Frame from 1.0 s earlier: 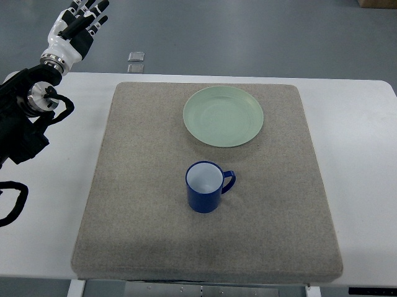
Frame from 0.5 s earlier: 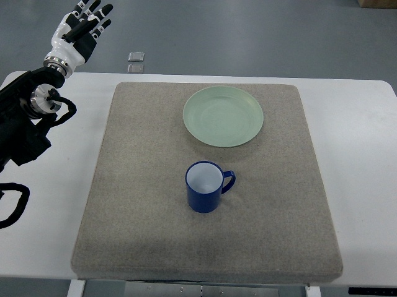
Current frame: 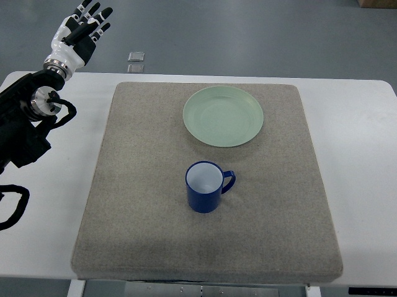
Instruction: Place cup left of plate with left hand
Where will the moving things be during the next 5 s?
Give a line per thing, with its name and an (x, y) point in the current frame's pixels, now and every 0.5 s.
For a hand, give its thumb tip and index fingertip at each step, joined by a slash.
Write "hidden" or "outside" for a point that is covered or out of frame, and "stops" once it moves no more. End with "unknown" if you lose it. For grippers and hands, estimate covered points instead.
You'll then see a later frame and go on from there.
black and white robot hand: (111, 9)/(91, 0) (116, 14)/(97, 1) (138, 52)/(136, 25) (150, 94)/(164, 54) (139, 148)/(162, 104) (163, 177)/(187, 135) (178, 189)/(204, 147) (193, 201)/(221, 159) (201, 204)/(229, 162) (204, 202)/(230, 163) (207, 197)/(225, 164)

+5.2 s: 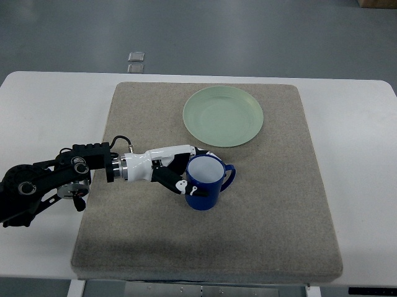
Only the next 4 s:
blue mug with white interior: (207, 182) (181, 149) (155, 116) (135, 94) (135, 103) stops
black and white robot hand: (208, 194)/(222, 163) (186, 157)/(189, 129) (164, 120)/(155, 95) (148, 95)/(129, 72) (149, 104)/(129, 79) (146, 93)/(127, 58) (115, 44)/(93, 16) (80, 0)/(56, 0) (106, 1)/(79, 0)

